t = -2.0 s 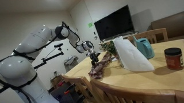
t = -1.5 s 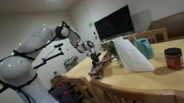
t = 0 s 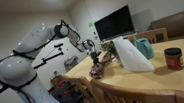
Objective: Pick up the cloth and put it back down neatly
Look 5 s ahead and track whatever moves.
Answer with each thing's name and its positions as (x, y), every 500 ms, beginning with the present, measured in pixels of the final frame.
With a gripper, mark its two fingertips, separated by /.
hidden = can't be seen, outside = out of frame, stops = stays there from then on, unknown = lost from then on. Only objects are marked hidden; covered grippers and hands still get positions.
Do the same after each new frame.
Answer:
gripper: (98, 67)/(98, 67) (96, 62)/(96, 62) (96, 57)/(96, 57) (96, 57)/(96, 57) (96, 57)/(96, 57) (96, 56)/(96, 56) (99, 53)/(99, 54) (98, 55)/(99, 55) (97, 53)/(99, 54) (96, 52)/(98, 54) (96, 56)/(96, 56)

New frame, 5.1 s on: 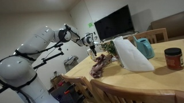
gripper: (96, 56)/(96, 56) (96, 56)/(96, 56) (95, 59)/(95, 59) (95, 59)/(95, 59) (96, 60)/(96, 60) (96, 60)/(96, 60) (96, 60)/(96, 60) (96, 60)/(96, 60) (96, 59)/(96, 59) (97, 59)/(97, 59) (97, 59)/(97, 59)

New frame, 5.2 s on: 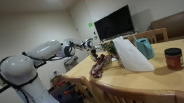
gripper: (97, 60)/(97, 60) (96, 60)/(97, 60) (96, 60)/(96, 60) (96, 60)/(96, 60) (95, 60)/(95, 60) (95, 59)/(95, 59) (96, 58)/(96, 58) (96, 59)/(96, 59) (95, 59)/(95, 59) (92, 60)/(92, 60) (94, 60)/(94, 60)

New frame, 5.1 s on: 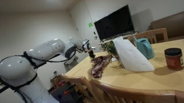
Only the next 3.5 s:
gripper: (94, 59)/(94, 59) (93, 56)/(95, 56) (92, 50)/(96, 50) (90, 51)/(93, 50) (90, 50)/(91, 48) (96, 52)/(97, 51) (95, 53)/(97, 52) (93, 54)/(93, 52)

